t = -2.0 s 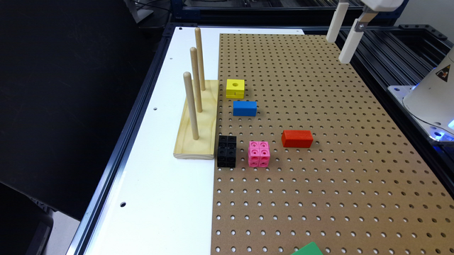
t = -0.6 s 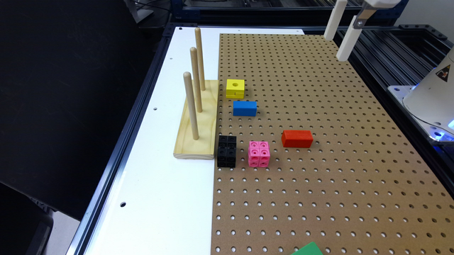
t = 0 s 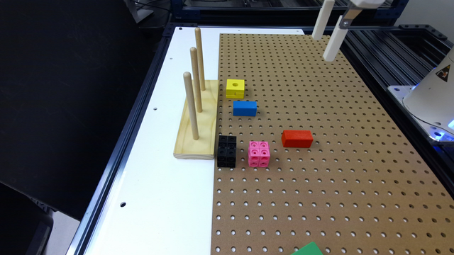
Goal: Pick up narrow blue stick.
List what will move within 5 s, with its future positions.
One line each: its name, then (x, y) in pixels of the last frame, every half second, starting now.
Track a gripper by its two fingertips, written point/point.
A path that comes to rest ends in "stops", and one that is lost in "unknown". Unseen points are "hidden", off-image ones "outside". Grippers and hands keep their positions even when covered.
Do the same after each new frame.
white two-finger gripper: (328, 59)/(316, 38) (317, 59)/(307, 38) (307, 59)/(297, 37) (294, 58)/(286, 37) (283, 60)/(277, 39) (281, 64)/(274, 43) (271, 78)/(266, 56) (266, 81)/(261, 59) (260, 90)/(256, 68) (257, 99)/(253, 76) (255, 105)/(251, 82)

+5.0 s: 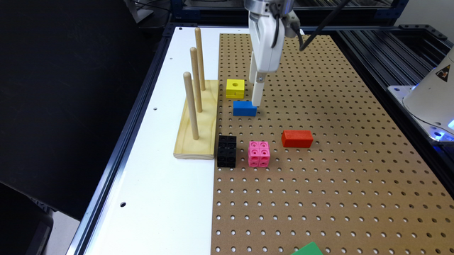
white two-finger gripper: (255, 104)/(252, 81) (251, 109)/(248, 86) (246, 114)/(244, 91) (245, 117)/(243, 93) (246, 121)/(244, 98) (246, 122)/(244, 99) (244, 122)/(242, 101) (242, 121)/(242, 109) stops

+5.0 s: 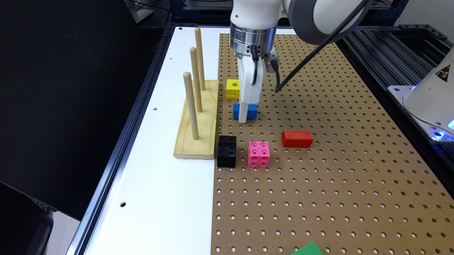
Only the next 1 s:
narrow blue block: (245, 111) (245, 101) (247, 83)
white two-finger gripper: (242, 120)/(242, 108) (242, 111)/(241, 98) (244, 93)/(243, 81)

